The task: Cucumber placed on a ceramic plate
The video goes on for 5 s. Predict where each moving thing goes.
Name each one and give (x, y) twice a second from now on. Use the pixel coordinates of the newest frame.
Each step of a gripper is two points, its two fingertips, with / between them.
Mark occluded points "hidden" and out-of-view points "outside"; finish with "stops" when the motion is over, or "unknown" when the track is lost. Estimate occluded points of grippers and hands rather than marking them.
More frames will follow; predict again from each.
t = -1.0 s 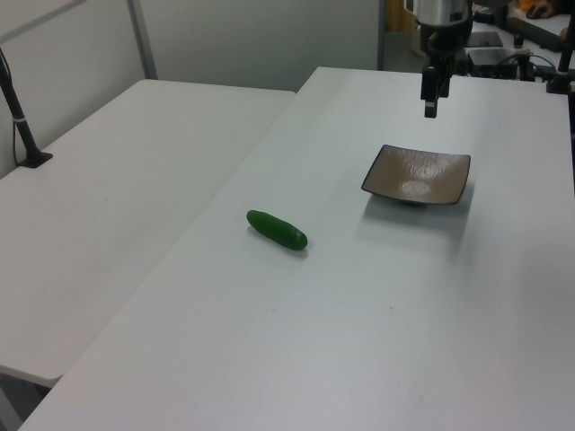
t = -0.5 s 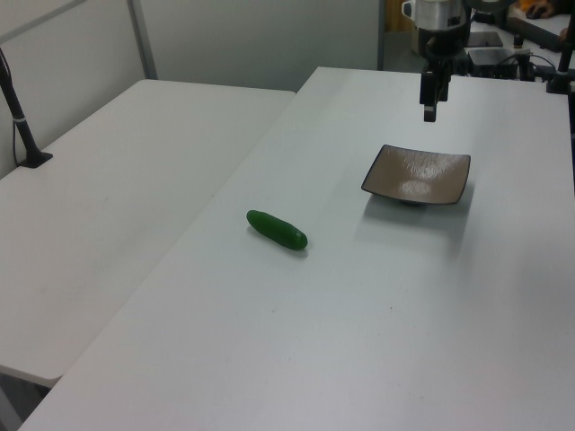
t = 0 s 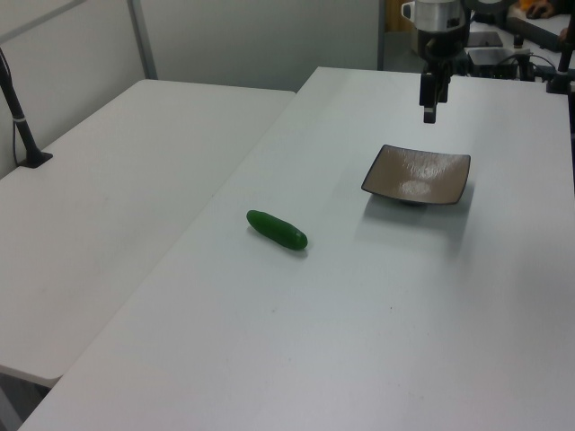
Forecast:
green cucumber: (277, 230) (277, 230) (277, 230) (277, 230) (277, 230) (277, 230) (276, 223) (284, 195) (341, 167) (387, 164) (405, 183)
gripper: (441, 105)/(430, 123) (414, 122)/(391, 139) (366, 143)/(334, 156) (320, 178)/(287, 188) (308, 214)/(275, 228) (304, 226)/(274, 240) (293, 230)/(279, 237) (297, 201)/(283, 209) (358, 166)/(350, 178) (402, 159)/(398, 171) (413, 164)/(408, 181)

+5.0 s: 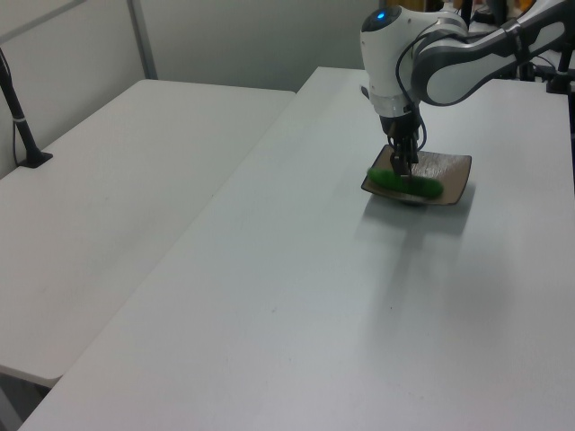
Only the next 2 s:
green cucumber: (405, 183) (413, 171) stops
gripper: (413, 164)/(408, 181) (411, 145)/(402, 173) (424, 91)/(412, 109) (440, 75)/(431, 89) (440, 86)/(433, 105)

